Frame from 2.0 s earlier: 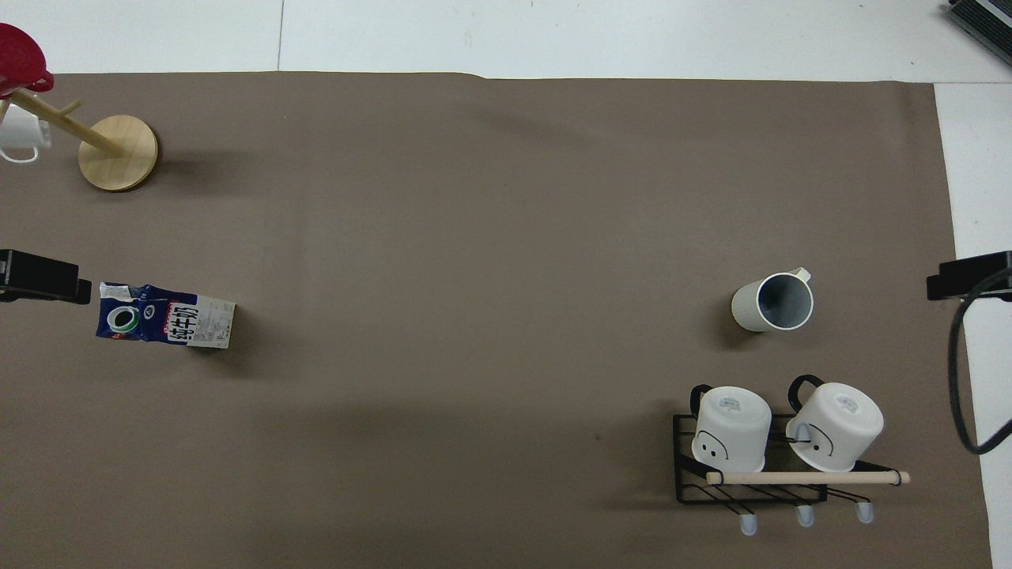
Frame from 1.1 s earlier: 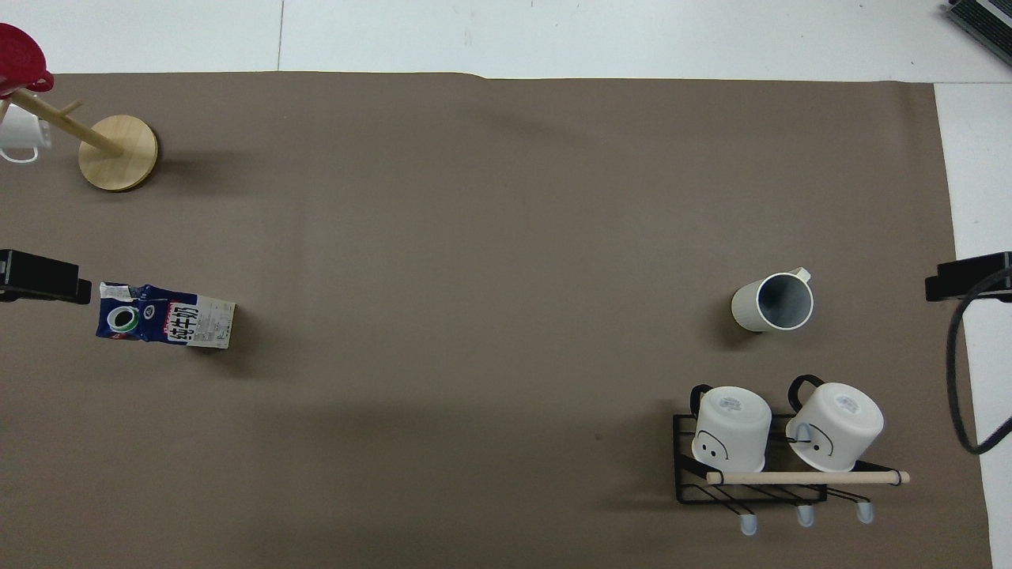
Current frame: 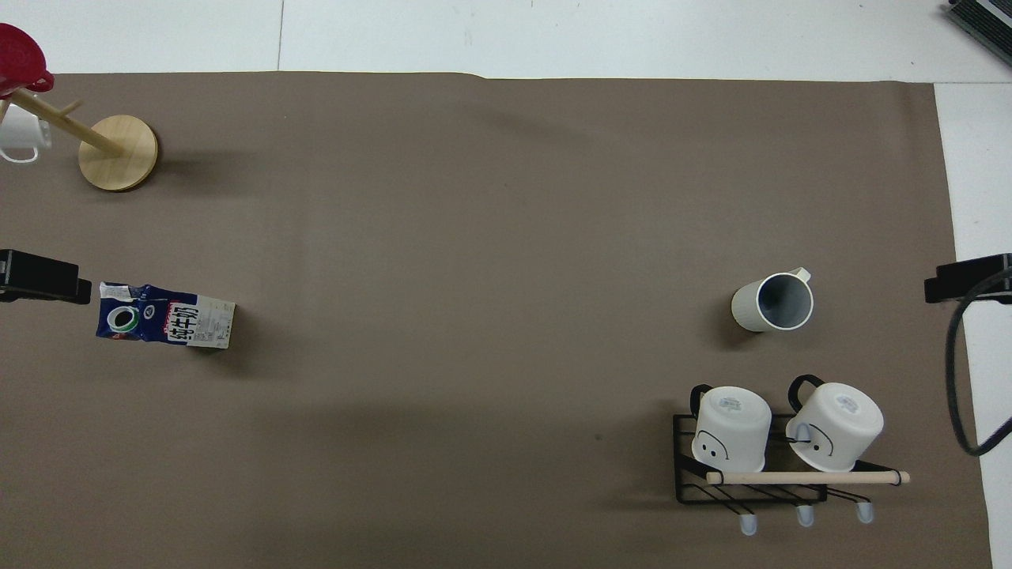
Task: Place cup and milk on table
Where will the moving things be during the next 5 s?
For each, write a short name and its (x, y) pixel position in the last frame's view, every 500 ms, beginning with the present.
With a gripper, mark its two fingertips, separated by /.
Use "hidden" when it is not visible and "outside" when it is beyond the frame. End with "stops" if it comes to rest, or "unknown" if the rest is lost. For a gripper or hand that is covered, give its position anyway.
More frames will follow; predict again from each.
robot's right gripper: outside/(934, 290) outside/(934, 290) outside/(934, 291) outside/(930, 295) (1007, 300)/(911, 298) (979, 293)/(889, 291) (876, 287)/(801, 287) (816, 293)/(752, 294) (785, 301)/(726, 303) (772, 303)/(716, 305) (757, 306)/(724, 307)

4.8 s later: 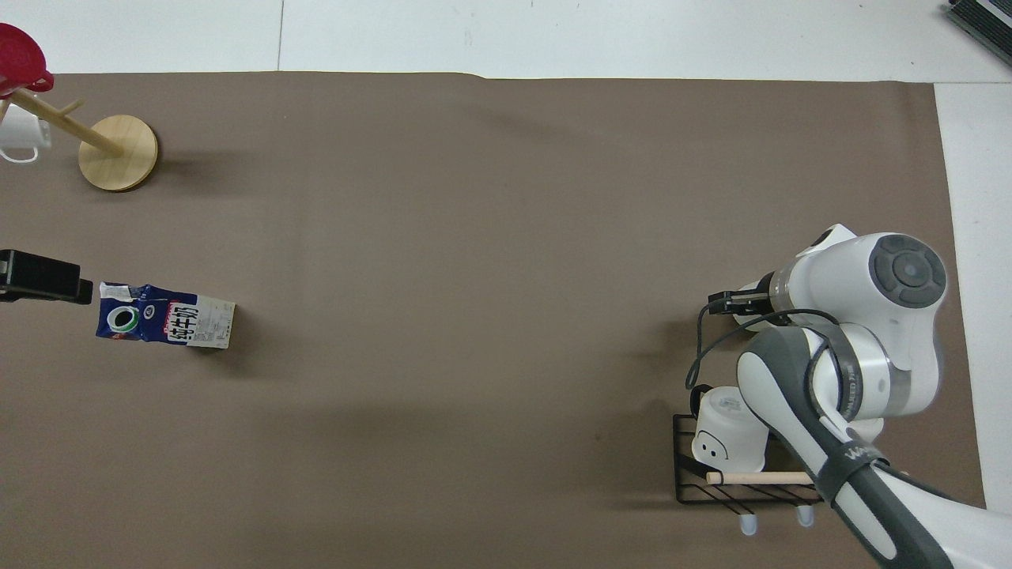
white cup with grey inside: (773, 302) (770, 302) (761, 288) (717, 273) hidden hidden hidden hidden hidden hidden hidden
robot's left gripper: (83, 292)/outside (82, 296)/outside (77, 301)/outside (90, 303)/outside (126, 310)/(44, 304) (140, 303)/(63, 300) (164, 309)/(93, 307) (162, 311)/(115, 309) (159, 311)/(120, 309) (158, 311)/(121, 309) (151, 307)/(115, 305)
robot's right gripper: (769, 304)/(717, 306) (743, 307)/(736, 307) (734, 286)/(732, 286) (688, 267)/(685, 267) (590, 286)/(588, 286) (519, 309)/(516, 308) (490, 316)/(488, 315) (484, 324)/(481, 323) (489, 320)/(486, 320) stops

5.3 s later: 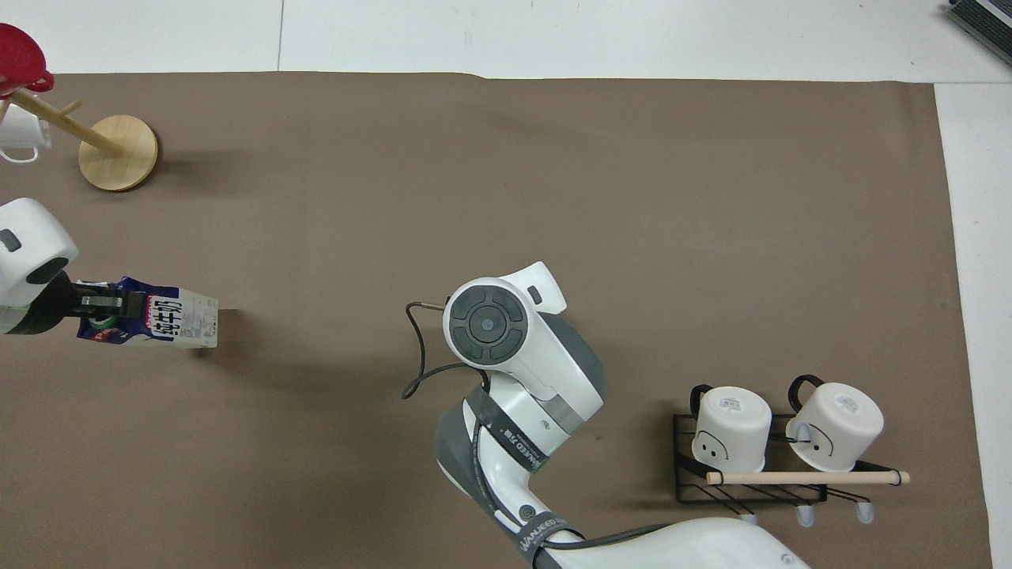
blue and white milk carton: (147, 315) (150, 318) (222, 319) (348, 330) (421, 330) stops
robot's left gripper: (137, 306)/(101, 304) (137, 308)/(100, 309) (212, 305)/(175, 308) (356, 321)/(323, 324) (423, 319)/(393, 322) (426, 315)/(398, 317) (440, 308)/(376, 313) (352, 308)/(272, 307) (184, 298)/(98, 293) (137, 310)/(41, 304) (130, 313)/(33, 309)
robot's right gripper: (493, 317)/(490, 316) (517, 313)/(473, 299) (575, 287)/(514, 268) (673, 273)/(603, 257) (800, 254)/(722, 243) (905, 270)/(821, 263) (995, 270)/(903, 261) outside/(940, 265) outside/(930, 268) outside/(939, 275) outside/(941, 276)

